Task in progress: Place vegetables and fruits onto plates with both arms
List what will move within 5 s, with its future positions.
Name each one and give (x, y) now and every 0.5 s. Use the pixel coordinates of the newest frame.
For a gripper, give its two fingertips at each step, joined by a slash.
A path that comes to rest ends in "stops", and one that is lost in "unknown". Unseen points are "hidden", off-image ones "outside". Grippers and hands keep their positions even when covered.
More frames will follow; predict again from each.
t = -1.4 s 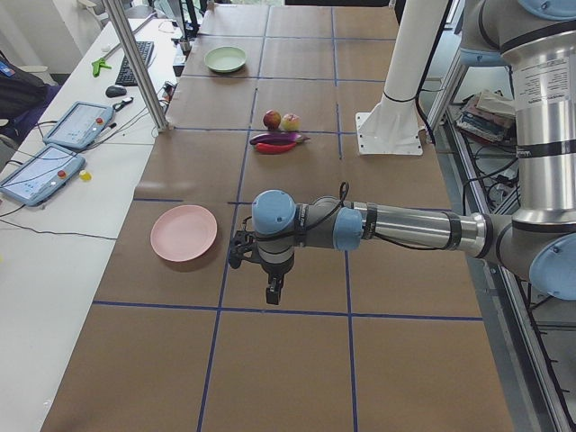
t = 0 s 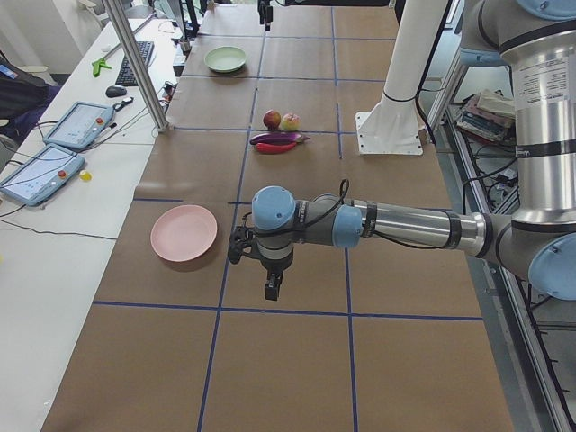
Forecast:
red pomegranate: (272, 120) (272, 120) (272, 120) (269, 116) (257, 100) (245, 83) (234, 68) (235, 62) (236, 56) stops
robot's right gripper: (264, 31)/(259, 25) (260, 77)/(257, 67) (262, 110)/(259, 96) (267, 122)/(263, 108) (268, 123)/(264, 110) (252, 107)/(249, 95) (230, 66)/(225, 56) (227, 49)/(221, 41) (234, 50)/(229, 43) (234, 51)/(229, 42) (229, 33)/(227, 25)

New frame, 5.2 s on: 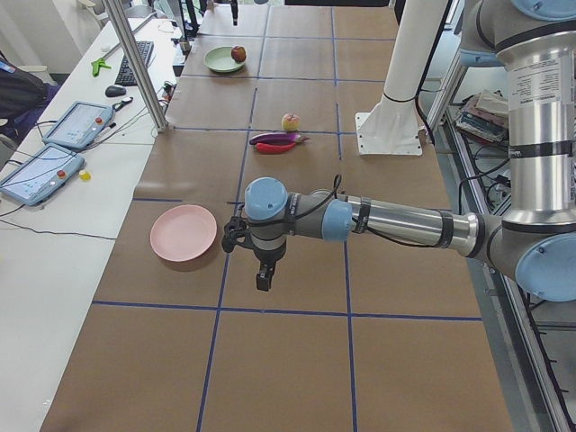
purple eggplant: (278, 139) (278, 139) (278, 139) (278, 139) (278, 139) (278, 139) (276, 139) (253, 143) (229, 148) (190, 183) (185, 219)
robot's left gripper: (267, 286)/(276, 256) (238, 255)/(250, 227) (243, 202)/(252, 179) (262, 164)/(264, 145) (268, 145)/(266, 130) (276, 143)/(273, 130) (278, 144)/(276, 134) (272, 137)/(271, 132) (238, 141)/(238, 134) (190, 190)/(192, 183) (183, 228)/(187, 221)
robot's right gripper: (233, 23)/(232, 15) (252, 11)/(252, 4) (269, 10)/(269, 3) stops

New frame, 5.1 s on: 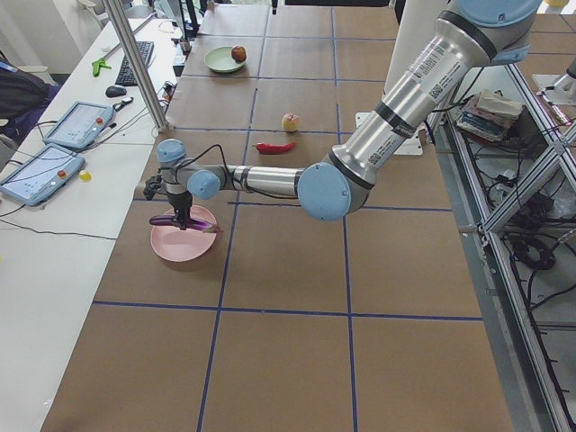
yellow-pink peach: (291, 122) (291, 122) (291, 122) (291, 122) (291, 122) (291, 122) (291, 122) (282, 115) (249, 86) (233, 70) (230, 66)
robot's left gripper: (184, 229)/(187, 221) (179, 231)/(188, 210) (180, 218)/(188, 195) (182, 208)/(190, 186) (186, 207)/(194, 185) (188, 205)/(196, 184) (191, 205)/(198, 184) (191, 206)/(198, 185) (194, 206)/(201, 185) (197, 204)/(204, 183) (197, 203)/(204, 182)
robot's right gripper: (272, 12)/(271, 5) (268, 16)/(267, 9) (264, 33)/(261, 27) (269, 73)/(268, 64) (275, 106)/(275, 93) (279, 119)/(279, 105) (286, 126)/(285, 112) (281, 123)/(281, 112) (246, 90)/(245, 80) (222, 60)/(219, 51) (223, 57)/(220, 49)

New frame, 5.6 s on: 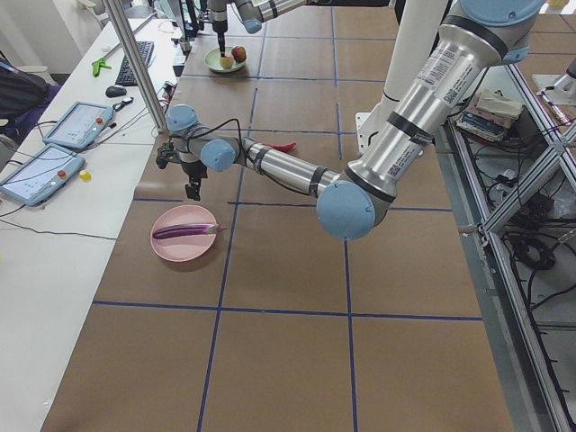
red chili pepper: (275, 148) hidden (275, 148) (275, 148) (259, 155) (235, 167) (211, 179) (198, 191) (195, 203) (192, 215) (191, 219)
robot's left gripper: (198, 199)/(205, 179) (221, 180)/(225, 161) (248, 161)/(248, 144) (266, 154)/(265, 139) (278, 153)/(278, 143) (271, 150)/(271, 147) (226, 167)/(226, 164) (193, 213)/(194, 209) (188, 224)/(192, 210) (180, 240)/(190, 217) (207, 268)/(219, 241)
robot's right gripper: (220, 53)/(218, 43) (227, 27)/(226, 17) (268, 14)/(266, 5) (294, 14)/(293, 6) stops

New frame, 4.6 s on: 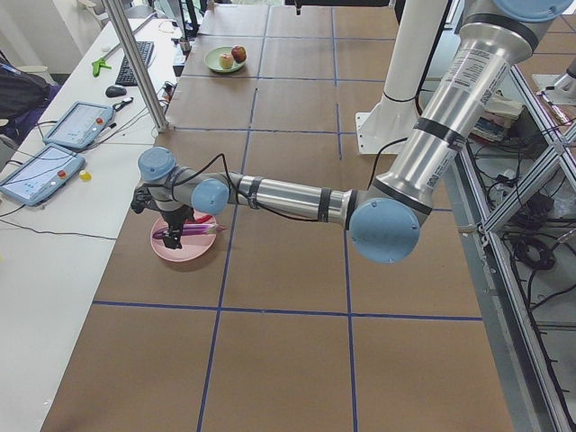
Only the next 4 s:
robot's left gripper: (180, 246)/(192, 222) (221, 278)/(232, 250) (266, 304)/(272, 272) (276, 310)/(281, 278) stops

